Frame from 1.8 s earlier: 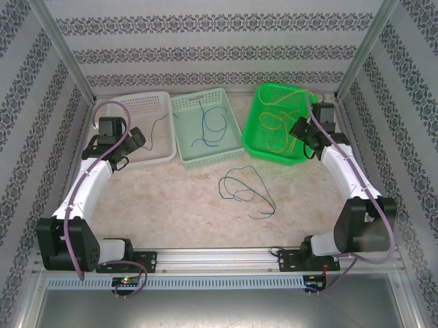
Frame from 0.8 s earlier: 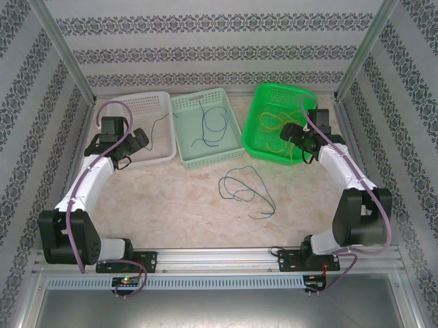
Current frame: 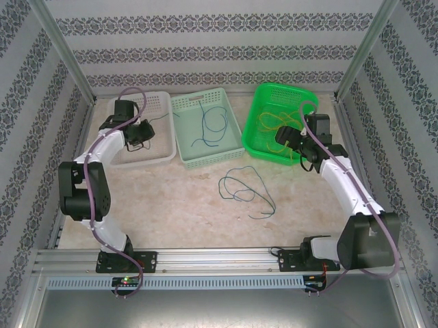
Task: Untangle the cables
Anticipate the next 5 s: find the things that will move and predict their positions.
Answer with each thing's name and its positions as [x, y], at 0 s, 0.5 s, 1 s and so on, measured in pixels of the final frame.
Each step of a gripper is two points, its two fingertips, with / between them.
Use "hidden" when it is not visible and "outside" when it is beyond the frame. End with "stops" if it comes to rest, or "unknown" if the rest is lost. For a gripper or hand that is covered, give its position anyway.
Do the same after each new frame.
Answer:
short green cable: [155, 126] [142, 112] [145, 123] [148, 134] [151, 142] stops
long green cable: [244, 192] [244, 192] [244, 192] [244, 192] [244, 192] [244, 192] [240, 192] [236, 190] [235, 162] [233, 140] [229, 137]
robot's left gripper: [148, 134]/[151, 133] [138, 123]/[139, 122] [141, 129]/[141, 128] [130, 134]/[151, 125] [133, 139]/[155, 130] [154, 150]/[177, 145] [154, 150]/[177, 145] [157, 150]/[179, 146] [179, 152]/[198, 151] [181, 148]/[198, 146] [186, 150]/[203, 148]
robot's right gripper: [281, 134]/[301, 143] [283, 135]/[303, 144] [284, 137]/[303, 145] [264, 173]/[280, 177] [267, 197]/[281, 202] [264, 213]/[277, 219] [266, 213]/[267, 214] [266, 194]/[266, 194] [271, 169]/[272, 170] [263, 157]/[264, 158] [257, 152]/[257, 153]

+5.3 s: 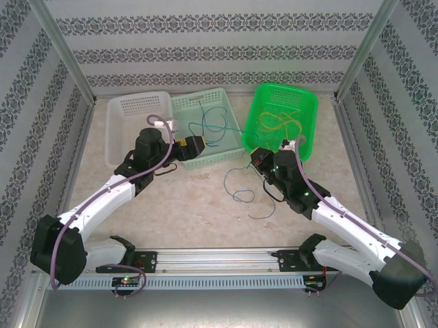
long green cable: [227, 137] [222, 141] [229, 149] [236, 156] [239, 158] [239, 152] [238, 146] [246, 155] [227, 160] [216, 166] [214, 163]
robot's left gripper: [187, 142]/[204, 140] [193, 135]/[194, 135] [189, 157]/[190, 158] [185, 161]/[186, 161] [182, 161]/[183, 162] [169, 142]/[185, 159] [161, 132]/[187, 149] [164, 139]/[189, 156] [193, 136]/[210, 158] [211, 151]/[218, 166] [216, 162]/[216, 163]
robot's right gripper: [253, 152]/[254, 152] [251, 159]/[251, 160] [265, 157]/[266, 157] [275, 157]/[276, 157] [269, 166]/[269, 166] [289, 159]/[290, 159] [283, 153]/[284, 153] [285, 151]/[286, 151] [260, 151]/[261, 151] [247, 156]/[248, 156] [247, 155]/[248, 155]

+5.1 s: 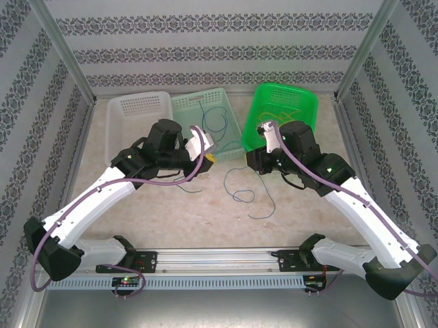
long green cable: [214, 162] [178, 148] [143, 134] [131, 129] [136, 130] stops
blue cable: [248, 191] [248, 191] [248, 191] [248, 191] [248, 191] [248, 191] [248, 191] [246, 189] [252, 176] [254, 147] [232, 116]
robot's left gripper: [214, 160]/[215, 161] [166, 126]/[166, 126] [130, 111]/[130, 111] [123, 121]/[139, 116] [122, 119]/[147, 113] [135, 130]/[159, 126] [133, 131]/[157, 127] [131, 132]/[156, 128] [132, 134]/[157, 130] [138, 137]/[161, 132] [138, 142]/[161, 137]
robot's right gripper: [246, 156]/[250, 154] [259, 151]/[285, 147] [255, 172]/[280, 174] [260, 180]/[284, 185] [261, 191]/[285, 196] [262, 198]/[281, 202] [265, 198]/[276, 199] [269, 197]/[269, 197] [270, 170]/[270, 170] [275, 135]/[276, 135] [250, 87]/[251, 86]

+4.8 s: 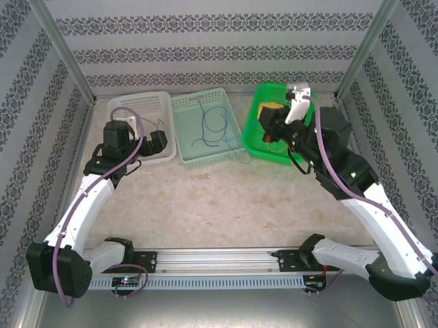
blue cable: [242, 126] [216, 100] [207, 96] [206, 110] [208, 122] [209, 125] stops
robot's left gripper: [139, 141]/[162, 136] [135, 144]/[159, 139] [133, 148]/[156, 142] [133, 151]/[156, 145] [133, 152]/[157, 146] [131, 155]/[155, 148] [120, 163]/[146, 156] stops
robot's right gripper: [261, 106]/[261, 106] [233, 72]/[233, 72] [210, 77]/[210, 77] [214, 118]/[215, 119] [210, 132]/[222, 133] [230, 132]/[255, 126] [285, 147]/[309, 148] [281, 130]/[296, 132] [281, 148]/[295, 151] [281, 144]/[282, 145] [279, 144]/[283, 145]

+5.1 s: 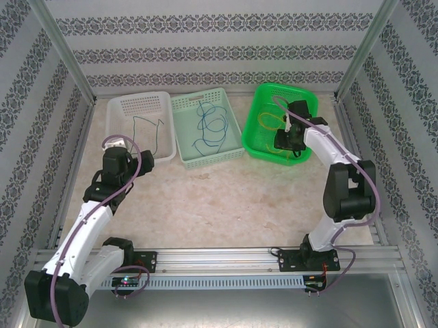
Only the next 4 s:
yellow cable: [287, 128] [287, 128] [288, 128] [288, 126] [289, 127] [290, 127] [291, 122] stops
robot's left gripper: [121, 162]/[146, 155] [124, 163]/[148, 156] [124, 164]/[148, 157] [124, 165]/[148, 158] [123, 166]/[147, 159] [115, 165]/[140, 158] [120, 154]/[145, 151] [128, 143]/[153, 143] [127, 142]/[151, 141]
robot's right gripper: [279, 145]/[287, 146] [283, 153]/[291, 155] [283, 154]/[283, 155] [282, 146]/[283, 146] [273, 146]/[295, 150] [277, 154]/[302, 153] [282, 148]/[307, 148] [283, 144]/[307, 144] [283, 143]/[307, 144]

